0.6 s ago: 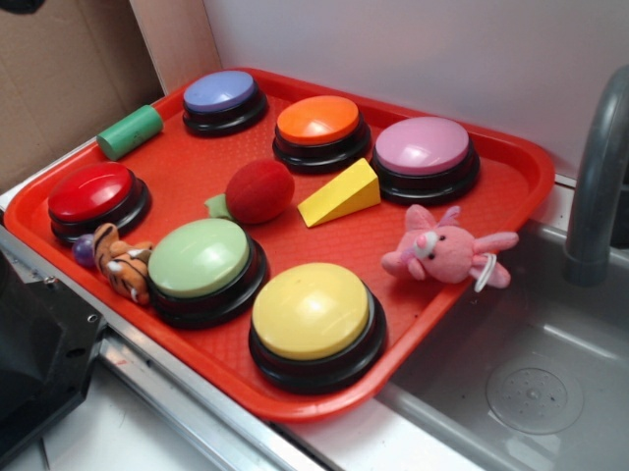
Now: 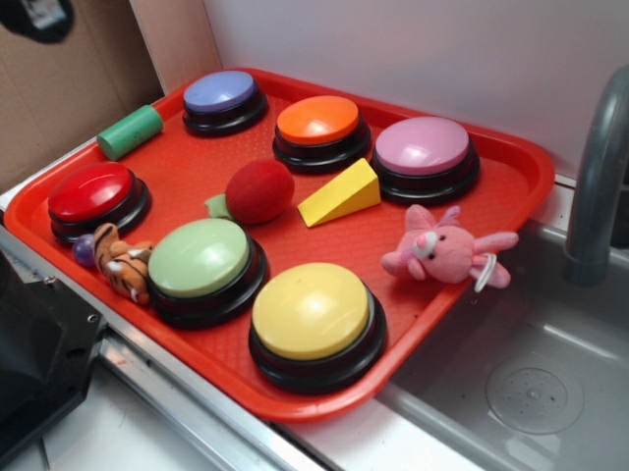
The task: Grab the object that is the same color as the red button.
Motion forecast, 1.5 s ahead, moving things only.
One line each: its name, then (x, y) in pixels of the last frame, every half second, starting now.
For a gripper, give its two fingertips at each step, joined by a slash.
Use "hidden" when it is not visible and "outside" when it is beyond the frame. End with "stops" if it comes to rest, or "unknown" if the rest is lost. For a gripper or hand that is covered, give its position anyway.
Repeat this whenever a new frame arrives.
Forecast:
robot's right gripper: (9, 17)/(57, 34) (135, 105)/(189, 127) (209, 158)/(258, 186) (236, 193)/(280, 219)

